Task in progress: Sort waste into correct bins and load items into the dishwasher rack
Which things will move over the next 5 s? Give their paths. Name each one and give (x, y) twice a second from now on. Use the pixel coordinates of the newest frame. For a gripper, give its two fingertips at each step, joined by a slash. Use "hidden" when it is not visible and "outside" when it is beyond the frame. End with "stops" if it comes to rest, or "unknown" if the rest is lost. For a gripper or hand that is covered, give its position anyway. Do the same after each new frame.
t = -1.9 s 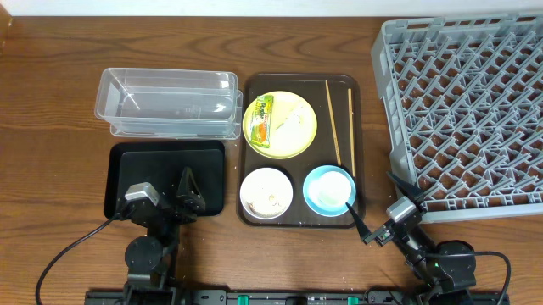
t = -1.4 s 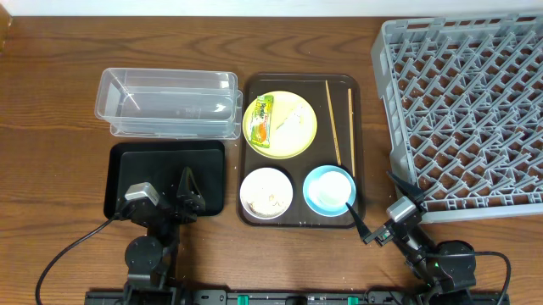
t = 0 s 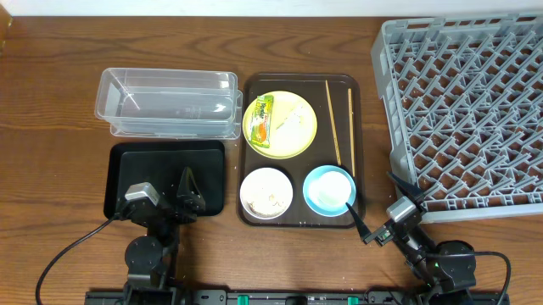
white cup: (333, 189) (333, 189) (333, 189) (333, 189) (333, 189) (328, 188) (314, 173) (302, 160) (300, 160) (338, 147) (440, 177)
robot's left gripper: (150, 170)/(190, 165) (168, 168)/(207, 171) (174, 157)/(216, 153) (239, 160)/(274, 163) (316, 175)/(336, 184) (326, 184)/(327, 184) (292, 146)/(293, 146) (289, 155)/(289, 156) stops
robot's right gripper: (348, 203)/(386, 174) (348, 205)/(385, 176) (359, 184)/(400, 165) (360, 165)/(402, 164) (369, 168)/(411, 177) (369, 170)/(411, 179) (335, 162)/(365, 141) (304, 189)/(313, 150) (299, 182)/(304, 148) (333, 167)/(351, 149) (437, 179)/(466, 194)

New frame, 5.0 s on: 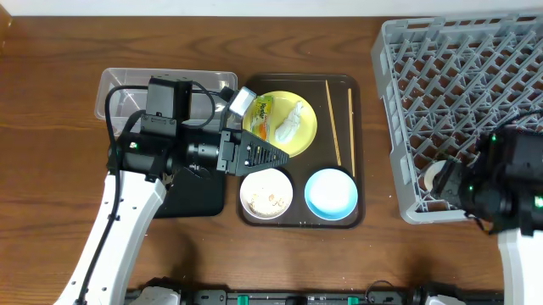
white cup: (440, 177) (439, 171) (437, 164) (433, 167) stops
pale pink bowl: (266, 193) (266, 193) (266, 193) (266, 193) (266, 193) (266, 193) (264, 194) (251, 183) (219, 176) (202, 171) (202, 162)
leftover rice: (267, 198) (267, 198) (267, 198) (267, 198) (267, 198) (267, 198) (265, 199) (251, 189) (214, 186) (194, 189) (194, 190)
robot's left gripper: (289, 154)/(289, 160) (288, 152)/(290, 158) (287, 152)/(290, 158) (287, 152)/(290, 157) (277, 157)/(294, 160) (288, 183)/(307, 186) (296, 195)/(300, 195) (296, 186)/(297, 186) (231, 148)/(231, 148) (200, 150)/(200, 150) (199, 147)/(199, 146)
robot's right gripper: (437, 179)/(466, 194) (431, 160)/(457, 173) (430, 153)/(455, 166) (427, 151)/(459, 167) (406, 137)/(444, 153) (382, 152)/(417, 162) stops

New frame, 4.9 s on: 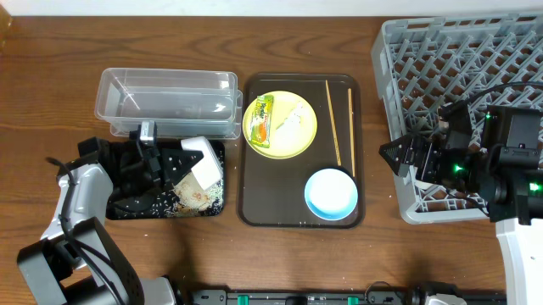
pale pink bowl: (202, 163) (201, 162) (200, 163) (232, 182) (254, 196) (260, 200) stops
crumpled white napkin: (289, 124) (289, 124) (289, 124) (289, 124) (289, 124) (289, 124) (290, 119) (293, 109) (295, 98) hidden hidden
robot's left gripper: (199, 147)/(199, 147) (198, 146)/(198, 146) (197, 146)/(197, 146) (239, 167)/(239, 167) (298, 196)/(299, 196) (286, 184)/(309, 187) (268, 130)/(292, 134) (291, 103)/(310, 110) (305, 119)/(305, 120) (236, 81)/(237, 81) (231, 89)/(253, 90)
robot's right gripper: (382, 149)/(418, 158) (382, 149)/(418, 158) (382, 149)/(418, 158) (382, 149)/(418, 158) (382, 149)/(418, 158) (382, 149)/(418, 158) (372, 155)/(408, 159) stops

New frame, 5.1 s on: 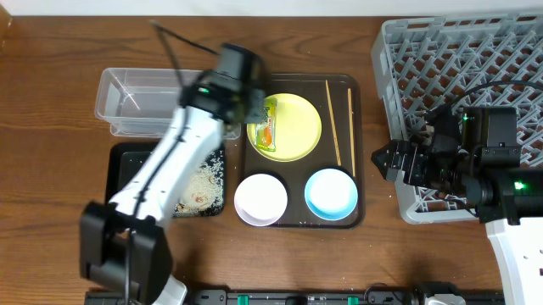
green-yellow snack wrapper: (266, 125) (266, 125) (264, 125) (212, 107) hidden (192, 108) stops
robot's left gripper: (249, 94)/(271, 97) (273, 122)/(284, 125) (280, 119)/(280, 119) (204, 90)/(220, 89) (212, 98)/(243, 100) (188, 154)/(226, 159) (168, 168)/(217, 175) (138, 156)/(192, 158) (126, 169)/(173, 164) (156, 169)/(196, 168) (156, 168)/(197, 168)

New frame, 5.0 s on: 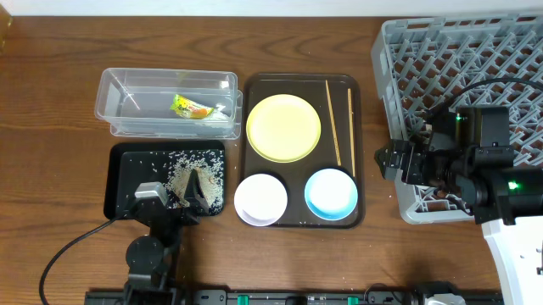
light blue bowl: (331, 194) (331, 194) (331, 194) (335, 198) (403, 133) (450, 93) (453, 103) (456, 105) (446, 110) (425, 129) (421, 132)
robot's right gripper: (377, 155)/(419, 162) (376, 137)/(411, 144) (350, 194)/(367, 196) (359, 201)/(359, 201) (434, 128)/(434, 128) (484, 105)/(484, 105) (467, 112)/(467, 112) (475, 111)/(475, 111) (443, 115)/(448, 115) (360, 140)/(381, 137) (277, 204)/(292, 200)

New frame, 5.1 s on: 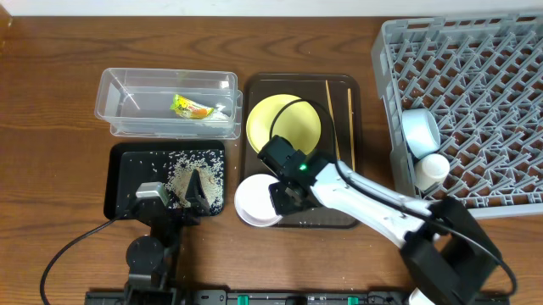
pale pink bowl: (260, 200) (312, 168) (477, 95) (493, 116) (457, 118) (444, 123) stops
yellow plate: (283, 128) (283, 130) (283, 130) (283, 130) (283, 130) (284, 134) (286, 144) (313, 133) (447, 77) (522, 83) (516, 93)
robot's right gripper: (283, 205)/(290, 204) (343, 168)/(343, 168) (507, 122)/(507, 122) (502, 128)/(502, 128) (451, 129)/(478, 132) (316, 141)/(337, 140) (305, 153)/(320, 156) (336, 143)/(336, 143) (518, 91)/(518, 91) outside (521, 96)/(521, 96)

